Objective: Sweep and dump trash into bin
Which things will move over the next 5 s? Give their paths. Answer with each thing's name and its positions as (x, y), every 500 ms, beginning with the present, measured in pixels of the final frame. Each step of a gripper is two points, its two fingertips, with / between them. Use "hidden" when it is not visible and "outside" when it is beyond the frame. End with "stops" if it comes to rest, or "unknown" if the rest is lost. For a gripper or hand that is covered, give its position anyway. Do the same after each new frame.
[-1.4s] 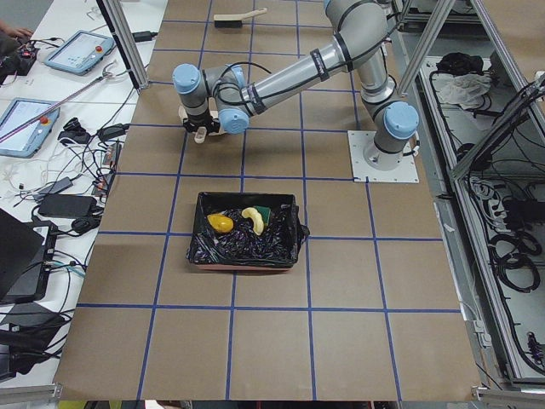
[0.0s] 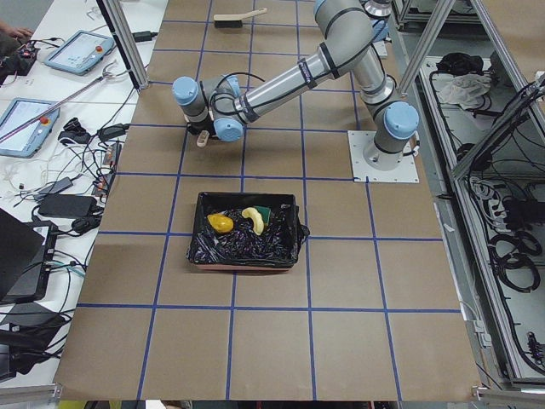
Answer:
robot's left gripper: (209, 137)/(211, 137) (209, 137)/(211, 137) (201, 136)/(218, 135) (192, 125)/(213, 123) (193, 106)/(216, 99) (201, 93)/(221, 80) (210, 87)/(224, 71) (230, 73)/(235, 56) (244, 63)/(244, 46) stops

